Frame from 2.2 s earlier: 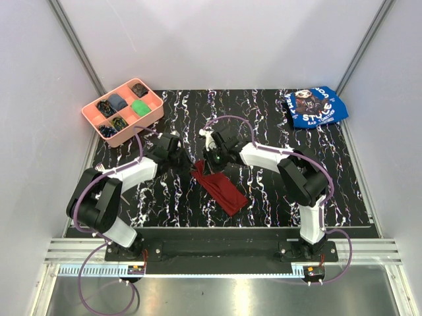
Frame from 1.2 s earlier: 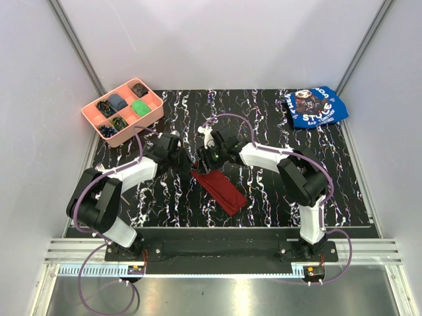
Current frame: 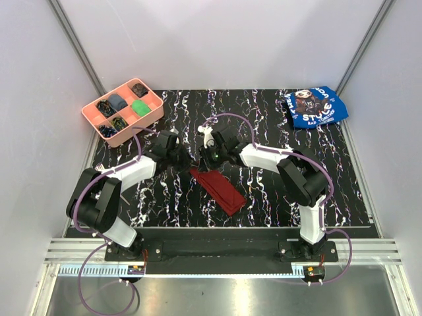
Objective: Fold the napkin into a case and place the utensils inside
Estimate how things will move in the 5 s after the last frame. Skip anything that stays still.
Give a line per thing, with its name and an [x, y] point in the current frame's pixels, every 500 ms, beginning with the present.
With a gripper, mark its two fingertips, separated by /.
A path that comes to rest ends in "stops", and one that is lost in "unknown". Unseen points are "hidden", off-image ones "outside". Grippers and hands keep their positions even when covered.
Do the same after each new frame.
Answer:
left gripper: [191, 169]/[194, 165] [189, 169]/[196, 163] [194, 171]/[199, 166] [198, 173]/[203, 168] [198, 175]/[203, 170] [195, 176]/[199, 171] [194, 179]/[197, 174] stops
right gripper: [200, 169]/[207, 171] [204, 172]/[211, 173] [206, 168]/[213, 169] [208, 166]/[215, 167] [207, 168]/[214, 169] [205, 171]/[212, 172] [201, 174]/[209, 173] [200, 171]/[208, 170] stops

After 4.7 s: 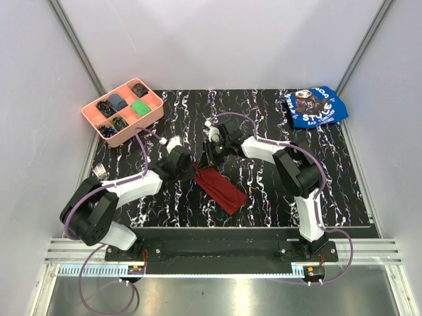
left gripper: [194, 177]/[196, 172] [192, 177]/[195, 172] [190, 177]/[193, 173] [188, 179]/[192, 174] [188, 179]/[191, 173] [188, 180]/[191, 174] [187, 182]/[190, 176] [187, 182]/[189, 176] [186, 181]/[189, 175] [185, 181]/[189, 175] [183, 182]/[186, 176]
right gripper: [198, 168]/[206, 167] [199, 171]/[207, 169] [195, 174]/[202, 172] [196, 171]/[204, 170] [196, 170]/[204, 169] [195, 173]/[203, 171] [195, 175]/[203, 173] [192, 176]/[200, 174] [190, 177]/[198, 175] stops

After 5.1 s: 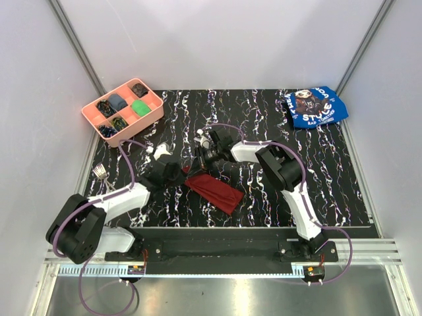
left gripper: [182, 182]/[185, 176] [185, 180]/[189, 174] [185, 180]/[190, 174] [180, 180]/[184, 175] [181, 181]/[185, 176] [180, 181]/[185, 176] [174, 189]/[179, 183] [185, 185]/[189, 180] [187, 186]/[192, 180] [192, 191]/[200, 186] [191, 195]/[201, 190]
right gripper: [188, 176]/[196, 174] [191, 177]/[198, 175] [199, 167]/[206, 165] [202, 171]/[209, 169] [190, 178]/[198, 176] [187, 180]/[195, 178] [208, 166]/[216, 167] [213, 179]/[221, 176] [216, 186]/[223, 182] [215, 194]/[222, 189] [216, 197]/[223, 192]

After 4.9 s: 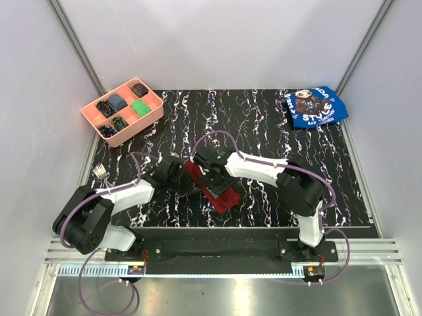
left gripper: [191, 194]/[201, 190] [191, 195]/[202, 190] [191, 196]/[203, 191] [192, 197]/[201, 192] [191, 184]/[199, 180] [194, 184]/[200, 179] [195, 184]/[202, 180] [183, 175]/[191, 169] [165, 176]/[173, 169] [159, 180]/[166, 173] [158, 181]/[165, 173]
right gripper: [216, 197]/[223, 192] [216, 197]/[223, 191] [214, 196]/[222, 190] [209, 199]/[217, 195] [210, 201]/[218, 198] [209, 205]/[217, 201] [210, 209]/[218, 206] [205, 202]/[214, 200] [198, 195]/[206, 192] [192, 195]/[201, 193] [191, 197]/[200, 194]

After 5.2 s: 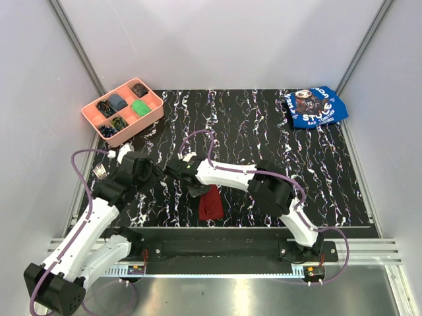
dark red napkin: [207, 191] [182, 193] [181, 192] [193, 191] [197, 191] [199, 188] [219, 170] [226, 164] stops
silver fork: [106, 184] [106, 184] [106, 184] [106, 184] [106, 184] [106, 184] [106, 184] [106, 184] [108, 184] [120, 184] [149, 178]
left gripper: [158, 181]/[165, 174] [153, 183]/[160, 176] [151, 184]/[157, 177] [167, 182]/[174, 175] [170, 177]/[178, 171] [170, 175]/[178, 169] [128, 183]/[137, 173] [103, 177]/[110, 174] [104, 178]/[108, 176] [109, 176]/[112, 174] [143, 167]/[146, 165]
right gripper: [193, 196]/[200, 194] [181, 193]/[187, 192] [178, 192]/[186, 191] [199, 190]/[206, 193] [198, 204]/[207, 204] [204, 211]/[213, 209] [228, 176]/[237, 175] [232, 161]/[243, 157] [235, 165]/[246, 162] [233, 166]/[246, 163] [227, 165]/[241, 163]

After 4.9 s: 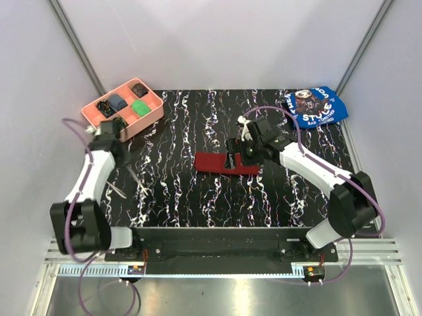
silver fork: [134, 176] [200, 185] [203, 185] [204, 183] [236, 168] [253, 162] [254, 159] [252, 157] [247, 157] stops
left gripper: [124, 165]/[127, 163] [208, 174]/[210, 172] [212, 176]/[215, 173] [217, 177]/[219, 173] [204, 162]/[209, 160] [198, 155]/[204, 153] [197, 158]/[203, 157] [196, 161]/[201, 160] [194, 163]/[200, 161] [193, 163]/[199, 161] [191, 162]/[196, 160]
right gripper: [228, 168]/[242, 165] [224, 155]/[237, 157] [231, 159]/[243, 160] [235, 165]/[246, 164] [263, 161]/[268, 162] [277, 160]/[279, 162] [278, 156]/[280, 158] [276, 154]/[278, 157] [271, 154]/[273, 157] stops

